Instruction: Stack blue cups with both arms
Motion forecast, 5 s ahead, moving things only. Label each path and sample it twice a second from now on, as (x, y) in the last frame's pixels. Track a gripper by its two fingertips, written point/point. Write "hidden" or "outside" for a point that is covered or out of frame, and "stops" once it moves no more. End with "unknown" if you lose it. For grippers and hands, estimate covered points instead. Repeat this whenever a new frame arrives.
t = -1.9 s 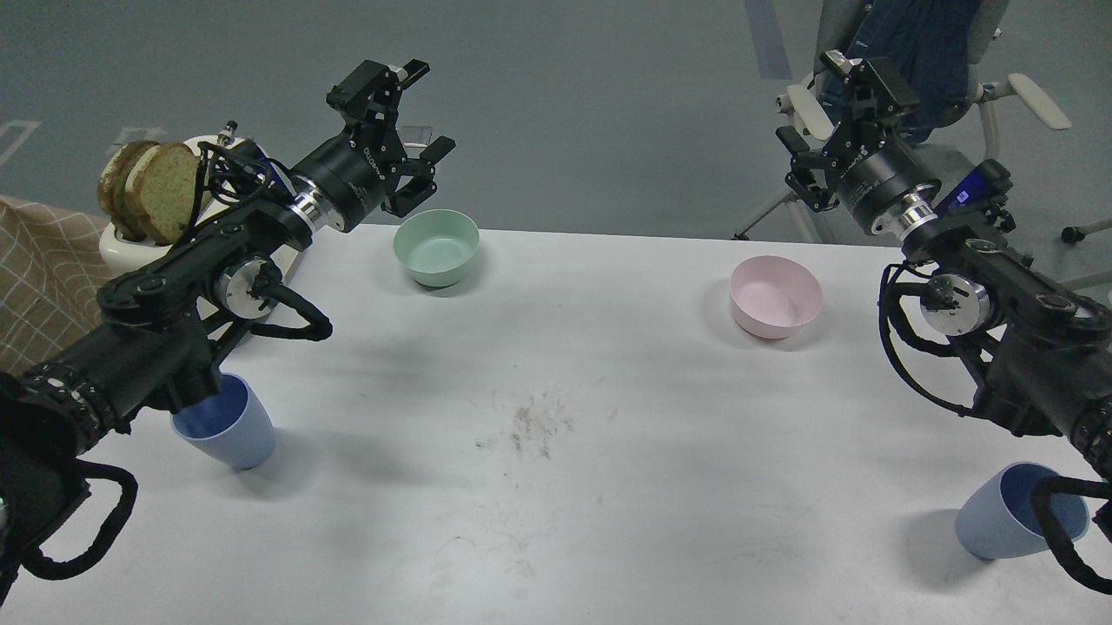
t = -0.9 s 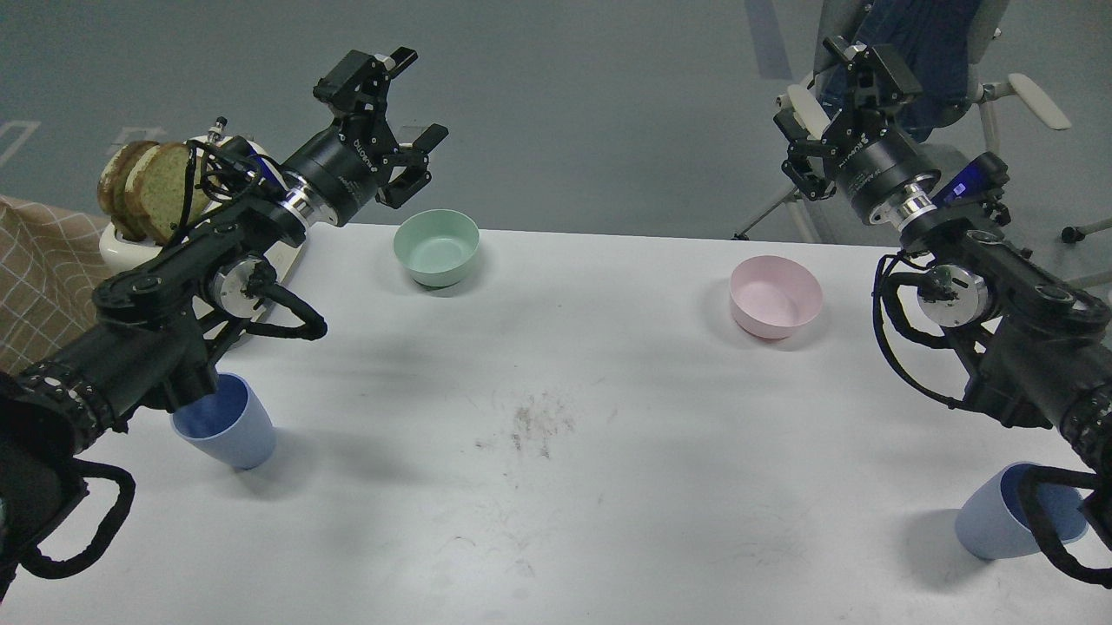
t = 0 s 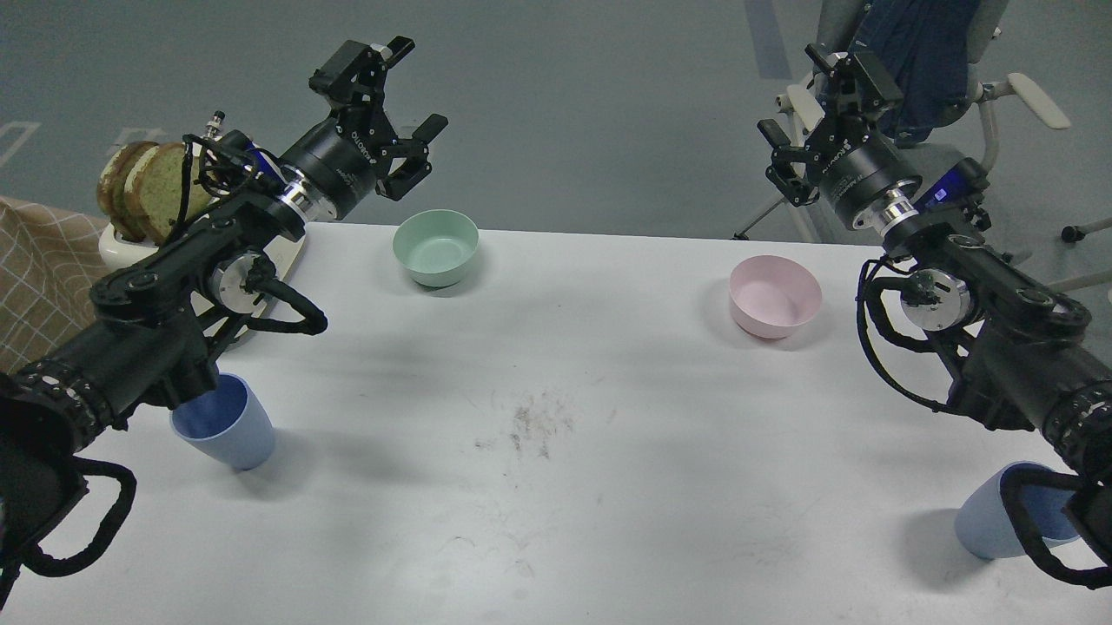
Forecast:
blue cup: (224, 422) (224, 422) (224, 422) (224, 422) (224, 422) (224, 422) (258, 353) (347, 297) (443, 342) (540, 387) (581, 411)
robot's left gripper: (396, 40)/(432, 111) (400, 20)/(434, 95) (335, 165)/(298, 173) (199, 340)/(140, 320) (213, 376)/(165, 359) (199, 389)/(199, 389) (192, 358)/(192, 358) (359, 233)/(359, 233) (532, 300)/(532, 300) (563, 347)/(563, 347) (570, 371)/(570, 371)
robot's right gripper: (812, 57)/(765, 126) (812, 54)/(766, 124) (821, 51)/(773, 121) (816, 54)/(769, 124) (819, 55)/(772, 124) (818, 54)/(771, 124) (818, 43)/(770, 114) outside outside outside outside

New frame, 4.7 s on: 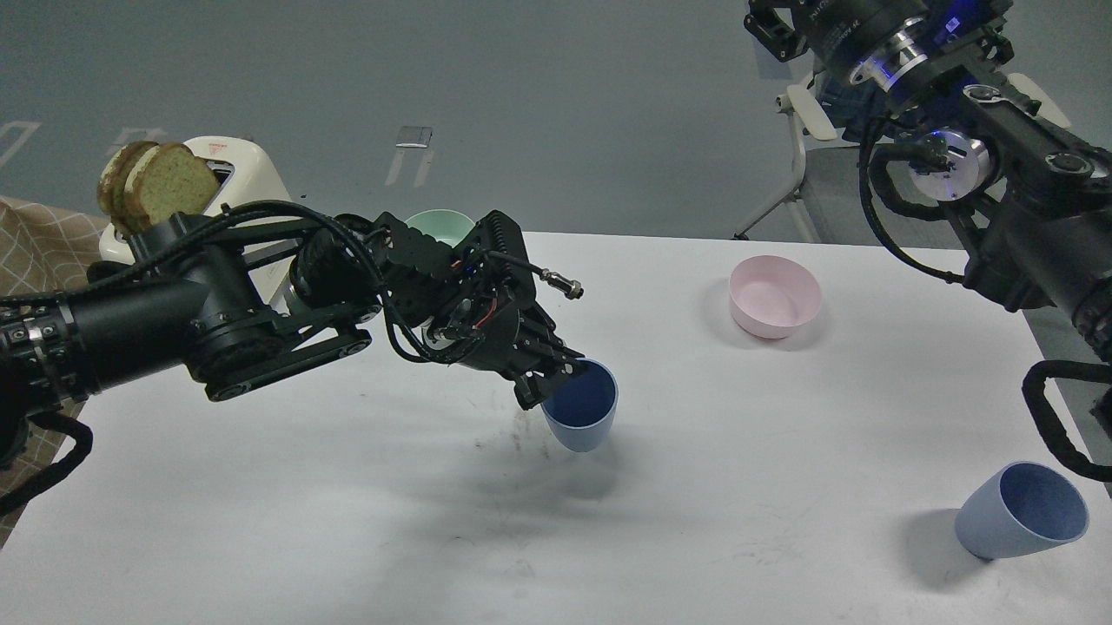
blue cup: (1020, 510) (1020, 510) (1020, 510) (1020, 510) (1020, 510) (1020, 510) (1020, 510) (1020, 510) (1014, 497) (973, 378) (810, 267)
robot's left gripper: (573, 359)/(573, 359) (581, 394)/(572, 365) (584, 380)/(562, 319) (588, 77)/(553, 101) outside/(513, 41) outside/(535, 63) outside/(543, 69) outside/(542, 69) outside/(541, 68) (545, 3)/(541, 73) (544, 7)/(539, 76)
robot's right gripper: outside outside outside outside/(899, 35) (1083, 250)/outside (1078, 422)/outside (1072, 478)/outside (1059, 499)/(1108, 510) (1051, 513)/(1051, 513) (1027, 389)/(1027, 389) (838, 247)/(838, 247)

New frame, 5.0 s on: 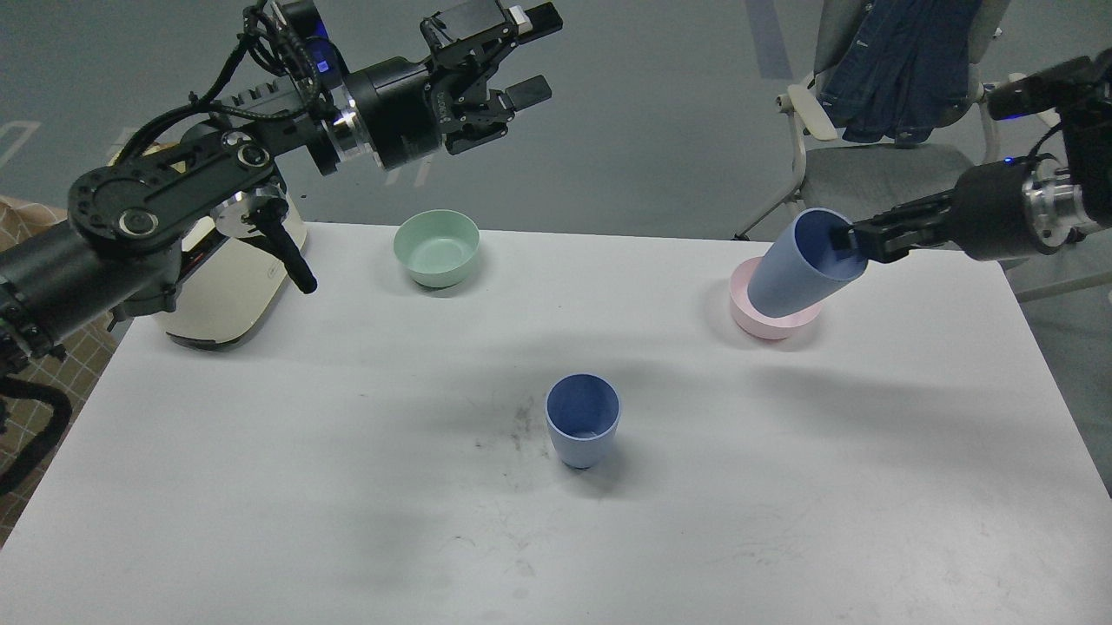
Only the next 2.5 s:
blue cup: (806, 264) (648, 307) (596, 369) (596, 380) (597, 392) (579, 401)
robot's left gripper: (544, 7)/(539, 76) (543, 6)/(538, 75) (549, 6)/(543, 75) (548, 5)/(543, 74) (548, 5)/(543, 74) outside/(503, 62)
robot's right gripper: (832, 247)/(832, 247) (677, 275)/(677, 275) (619, 334)/(619, 334) (623, 348)/(628, 339) (608, 361)/(638, 318) (687, 108)/(742, 111)

